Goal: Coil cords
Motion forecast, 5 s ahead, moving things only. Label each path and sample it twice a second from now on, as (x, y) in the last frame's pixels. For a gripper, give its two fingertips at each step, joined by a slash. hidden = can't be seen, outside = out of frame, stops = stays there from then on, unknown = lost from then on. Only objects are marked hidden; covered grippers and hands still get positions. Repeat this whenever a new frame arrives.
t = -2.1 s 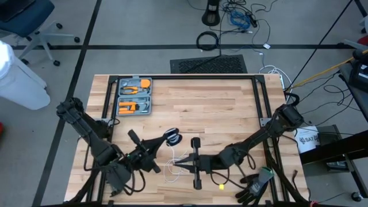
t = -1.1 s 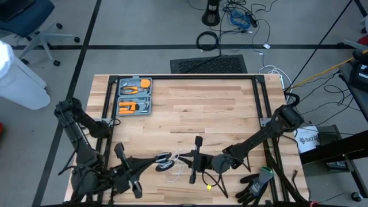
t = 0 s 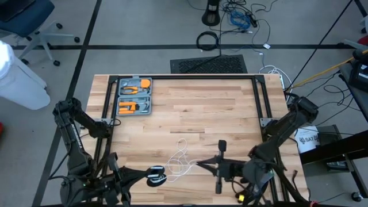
black cord spool: (156, 176) (155, 171) (167, 158) (169, 158) (172, 159) (173, 159) (173, 159) (175, 151) (172, 158) (168, 164) (165, 170)
robot's left gripper: (147, 174)/(147, 174) (146, 169)/(146, 169) (159, 157)/(159, 157) (165, 154)/(165, 154) (165, 155)/(165, 156) (165, 157)/(165, 157) (165, 157)/(165, 157) (167, 150)/(167, 150) (169, 147)/(169, 147) (163, 160)/(163, 161) (156, 168)/(156, 168)
robot's right gripper: (197, 163)/(197, 163) (209, 174)/(209, 170) (189, 185)/(190, 175) (176, 164)/(179, 153) (179, 162)/(182, 153) (175, 157)/(177, 152) (185, 159)/(186, 159) (184, 171)/(184, 171) (176, 167)/(176, 167) (178, 159)/(178, 159) (185, 158)/(185, 158)

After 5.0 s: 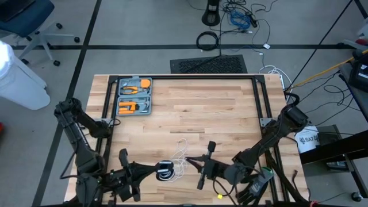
black cord spool: (165, 170) (162, 163) (159, 155) (165, 148) (167, 158) (161, 163) (154, 168) (157, 168) (164, 168) stops
robot's left gripper: (156, 168)/(156, 168) (150, 171)/(150, 171) (151, 155)/(151, 155) (156, 148)/(157, 148) (157, 157)/(157, 157) (152, 165)/(152, 165) (143, 173)/(143, 173) (147, 165)/(147, 165) (156, 166)/(156, 166) stops
robot's right gripper: (185, 158)/(185, 158) (193, 166)/(193, 166) (193, 175)/(193, 175) (182, 172)/(182, 172) (179, 163)/(179, 163) (182, 158)/(182, 158) (186, 157)/(186, 156) (185, 179)/(186, 169) (176, 174)/(177, 163) (176, 171)/(177, 164) (176, 168)/(177, 167)

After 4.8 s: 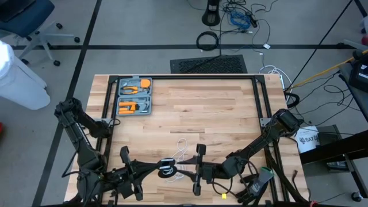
black cord spool: (167, 168) (167, 167) (168, 157) (171, 149) (166, 157) (159, 169) (149, 174) (151, 172) (152, 171) (161, 161) (170, 151)
robot's left gripper: (158, 166)/(158, 166) (159, 166)/(159, 166) (159, 156)/(159, 156) (164, 147)/(164, 147) (161, 154)/(161, 154) (152, 166)/(152, 166) (141, 173)/(141, 173) (142, 172)/(142, 173) (144, 170)/(144, 170) (155, 154)/(155, 154) (161, 143)/(161, 144)
robot's right gripper: (176, 170)/(177, 164) (181, 166)/(181, 166) (184, 178)/(184, 178) (174, 175)/(174, 175) (172, 169)/(172, 169) (174, 161)/(174, 161) (178, 159)/(178, 159) (185, 175)/(185, 175) (194, 195)/(194, 195) (193, 201)/(193, 201) (182, 190)/(182, 190)

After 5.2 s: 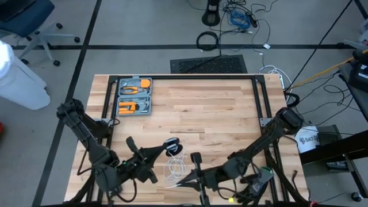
black cord spool: (173, 147) (177, 154) (173, 151) (173, 151) (174, 151) (175, 152) (173, 157) (169, 166) (165, 175) (159, 167) (159, 165)
robot's left gripper: (165, 147)/(165, 147) (167, 153)/(167, 153) (163, 151)/(163, 151) (163, 150)/(164, 151) (165, 153)/(165, 153) (165, 152)/(165, 152) (167, 148)/(167, 148) (169, 155)/(169, 155) (157, 174)/(157, 174) (151, 168)/(151, 168) (151, 167)/(151, 167)
robot's right gripper: (177, 185)/(177, 185) (171, 174)/(171, 174) (174, 168)/(174, 165) (186, 174)/(188, 164) (181, 170)/(183, 162) (181, 165)/(181, 165) (177, 174)/(177, 174) (171, 165)/(171, 165) (175, 157)/(175, 157) (180, 160)/(180, 160) (190, 180)/(190, 180)

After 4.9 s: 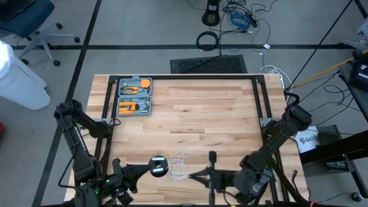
black cord spool: (159, 166) (162, 159) (166, 145) (170, 137) (167, 147) (163, 156) (160, 166) (157, 170) (158, 168) (161, 160) (167, 158)
robot's left gripper: (151, 167)/(151, 167) (154, 160)/(155, 160) (159, 147)/(159, 147) (163, 139)/(163, 139) (167, 139)/(167, 140) (169, 159)/(169, 159) (152, 166)/(152, 167) (149, 170)/(149, 170) (150, 168)/(150, 168) (154, 159)/(154, 159) (157, 156)/(157, 156)
robot's right gripper: (188, 176)/(188, 176) (193, 187)/(193, 187) (186, 191)/(186, 191) (180, 189)/(180, 189) (175, 185)/(175, 185) (174, 168)/(174, 168) (182, 155)/(182, 155) (193, 156)/(193, 156) (211, 177)/(211, 177) (219, 189)/(219, 189) (210, 182)/(212, 177)

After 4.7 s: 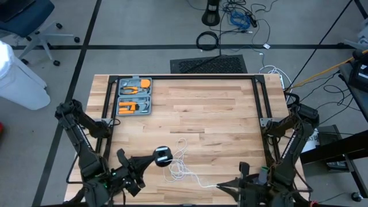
black cord spool: (163, 156) (169, 160) (176, 163) (182, 167) (181, 171) (180, 171) (179, 168) (178, 169) (179, 174) stops
robot's left gripper: (155, 157)/(155, 157) (159, 156)/(159, 157) (169, 158)/(169, 158) (176, 165)/(176, 165) (176, 167)/(176, 167) (174, 170)/(174, 170) (172, 164)/(172, 164) (172, 165)/(172, 165) (173, 171)/(173, 171) stops
robot's right gripper: (217, 186)/(217, 185) (204, 178)/(206, 169) (198, 173)/(200, 164) (190, 172)/(191, 163) (189, 176)/(190, 167) (188, 176)/(189, 168) (192, 180)/(192, 172) (187, 177)/(188, 168) (189, 178)/(191, 170) (184, 174)/(185, 169) (184, 173)/(185, 170)

